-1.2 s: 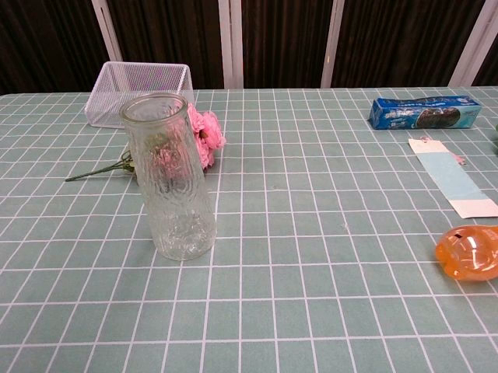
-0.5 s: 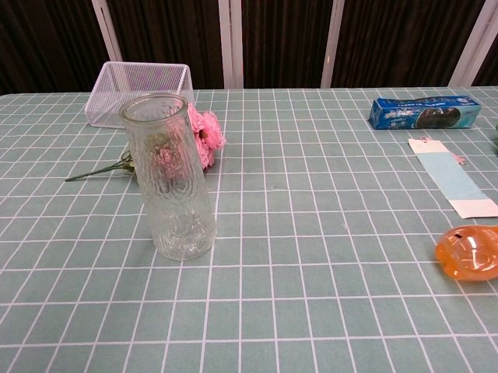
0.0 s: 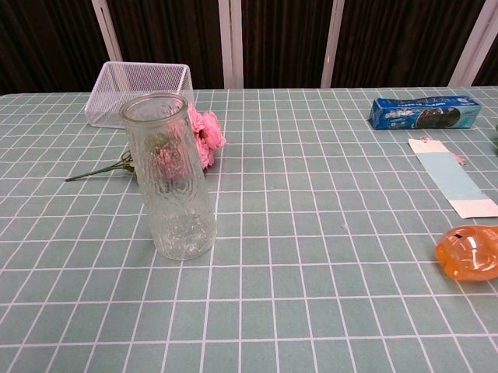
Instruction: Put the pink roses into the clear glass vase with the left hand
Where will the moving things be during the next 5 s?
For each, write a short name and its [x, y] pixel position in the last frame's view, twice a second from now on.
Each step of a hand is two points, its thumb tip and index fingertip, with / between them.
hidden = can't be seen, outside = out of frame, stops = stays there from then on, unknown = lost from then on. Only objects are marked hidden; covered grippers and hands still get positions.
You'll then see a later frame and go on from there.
pink rose bouquet: [162, 145] [162, 145] [162, 145] [163, 146] [168, 149] [170, 132] [140, 69] [111, 35] [157, 28] [154, 40] [155, 53]
left robot hand: outside outside [97, 166]/[116, 97] [142, 176]/[162, 123] [169, 175]/[185, 140] [169, 151]/[181, 122] [140, 93]/[153, 61] outside outside outside [177, 26]/[165, 11]

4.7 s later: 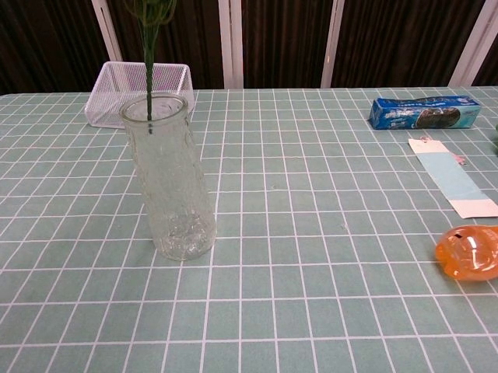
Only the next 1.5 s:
pink rose bouquet: [150, 43] [158, 61] [166, 72] [168, 74]
left robot hand: outside [177, 26]/[165, 11] [150, 75]/[152, 32] [87, 53]/[100, 15]

